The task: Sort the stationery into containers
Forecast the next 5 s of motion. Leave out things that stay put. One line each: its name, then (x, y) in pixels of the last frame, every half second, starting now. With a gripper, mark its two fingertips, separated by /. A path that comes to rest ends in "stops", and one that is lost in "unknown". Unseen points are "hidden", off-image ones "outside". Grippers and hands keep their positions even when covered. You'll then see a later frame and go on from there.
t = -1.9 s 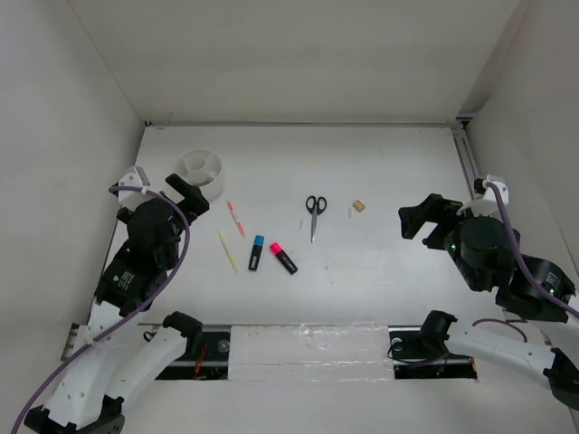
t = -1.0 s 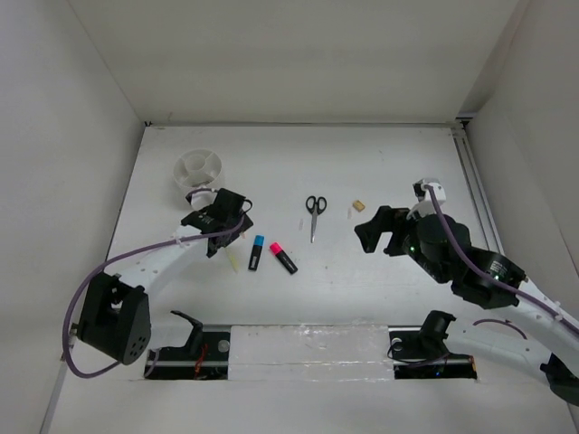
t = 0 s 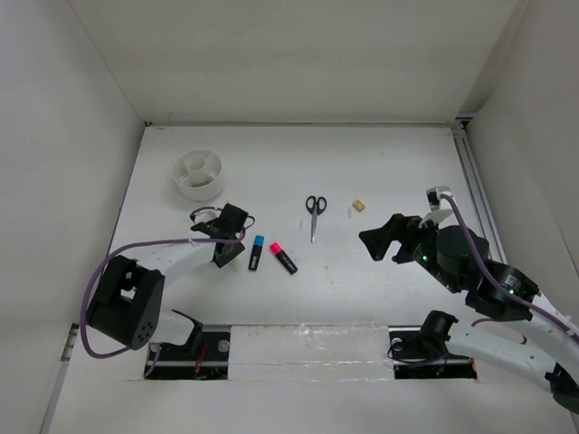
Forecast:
thin yellow highlighter pen: (228, 251) (228, 251) (229, 252) (233, 245) (234, 228) (226, 214) (227, 214) (225, 214) (222, 213) (250, 216) (268, 223)
clear pen cap: (301, 223) (301, 223) (301, 223) (301, 223) (301, 223) (301, 223) (301, 223) (301, 223) (301, 223) (302, 215) (294, 170)
robot's left gripper: (226, 258)/(233, 252) (227, 255)/(233, 251) (230, 255)/(231, 255) (230, 261)/(232, 260) (236, 224)/(238, 223) (226, 218)/(228, 218) (228, 218)/(230, 218) (226, 218)/(228, 218) (223, 217)/(226, 217) (250, 219)/(252, 220) (268, 227)/(269, 228)
robot's right gripper: (360, 231)/(389, 228) (361, 233)/(388, 230) (365, 232)/(391, 228) (344, 221)/(374, 220) (303, 218)/(332, 219) (287, 213)/(306, 215) (292, 217)/(310, 220) (298, 219)/(309, 221) (304, 220)/(305, 220) (304, 208)/(304, 208) (295, 160)/(295, 160)

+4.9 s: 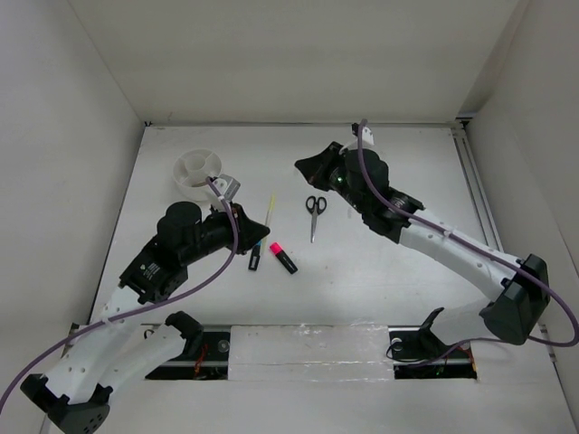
clear pen cap: (296, 170) (284, 171) (278, 172) (274, 177) (273, 183) stops
robot's right gripper: (299, 162)/(299, 162) (283, 158)/(284, 158) (281, 164)/(281, 164) (275, 168)/(275, 168) (275, 173)/(275, 173) stops

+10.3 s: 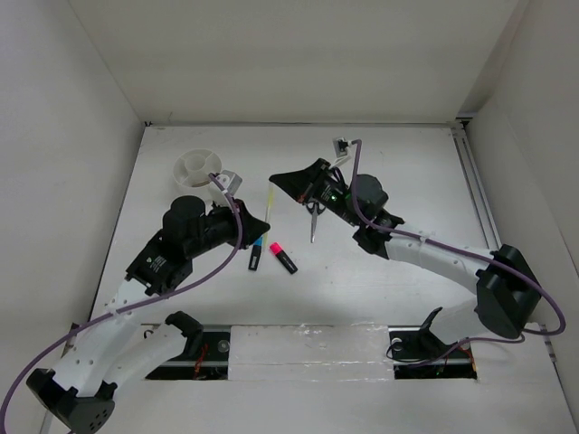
thin yellow highlighter pen: (268, 220) (264, 220) (263, 219) (262, 216) (261, 216) (259, 218) (258, 213) (252, 200) (244, 187) hidden hidden
clear pen cap: (271, 186) (269, 187) (268, 188) (265, 189) (262, 190) (261, 191) (260, 184) (251, 171) (239, 160) hidden hidden
robot's left gripper: (267, 224)/(269, 224) (264, 223)/(265, 224) (263, 223)/(264, 223) (261, 218)/(263, 219) (260, 220)/(262, 220) (258, 221)/(260, 221) (258, 223)/(260, 223) (256, 206)/(258, 207) (231, 180)/(233, 180) (150, 140)/(151, 139) (141, 143)/(142, 142)
robot's right gripper: (271, 177)/(272, 177) (269, 178)/(269, 178) (269, 180)/(269, 180) (265, 179)/(265, 179) (262, 182)/(262, 182) (261, 184)/(261, 184) (260, 186)/(261, 186) (250, 201)/(265, 197) (304, 180)/(317, 173) (307, 204)/(323, 197) (308, 213)/(325, 204)

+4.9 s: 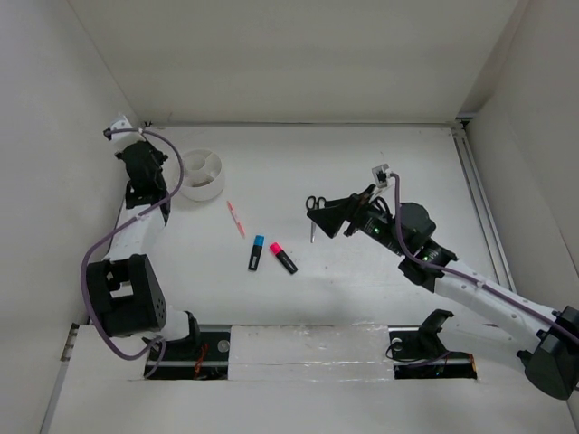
thin yellow highlighter pen: hidden hidden (173, 148) (175, 155) (177, 158) (180, 164) stops
clear pen cap: hidden hidden (164, 125) (166, 132) (168, 136) (177, 146) stops
robot's left gripper: (144, 143)/(145, 142) (170, 147)/(172, 146) (172, 152)/(174, 152) (173, 159)/(175, 159) (175, 164)/(177, 164) (173, 168)/(182, 165) (139, 146)/(170, 134) (126, 122)/(156, 105) (238, 197)/(267, 183) (224, 231)/(249, 215) (231, 225)/(241, 219)
robot's right gripper: (308, 211)/(324, 203) (310, 219)/(325, 209) (311, 220)/(326, 209) (312, 222)/(326, 211) (312, 223)/(327, 212) (314, 223)/(328, 211) (306, 218)/(325, 209) (313, 207)/(339, 204) (340, 188)/(368, 192) stops

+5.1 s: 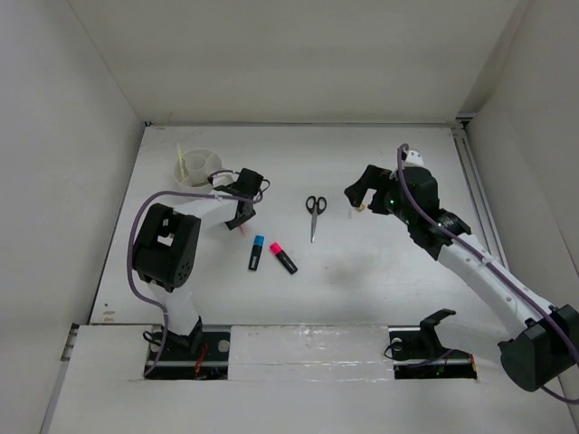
thin orange highlighter pen: (236, 220) (238, 218) (245, 207) (244, 201) (244, 210) (245, 210) (247, 210) (250, 211) (266, 221) stops
clear pinkish pen cap: (349, 212) (349, 212) (349, 212) (349, 212) (349, 212) (349, 212) (344, 211) (331, 208) (293, 170) (282, 179) (280, 178)
robot's left gripper: (234, 222)/(242, 217) (239, 220)/(240, 220) (242, 193)/(244, 193) (243, 210)/(245, 210) (243, 212)/(245, 212) (244, 212)/(245, 212) (244, 212)/(246, 212) (250, 213)/(252, 214) (265, 223)/(266, 224) stops
robot's right gripper: (346, 190)/(373, 195) (352, 188)/(377, 192) (345, 197)/(369, 202) (338, 203)/(357, 206) (338, 207)/(356, 210) (342, 210)/(353, 212) (350, 212)/(352, 212) (331, 204)/(331, 204) (294, 168)/(294, 168) (283, 177)/(283, 177) (281, 176)/(281, 176)

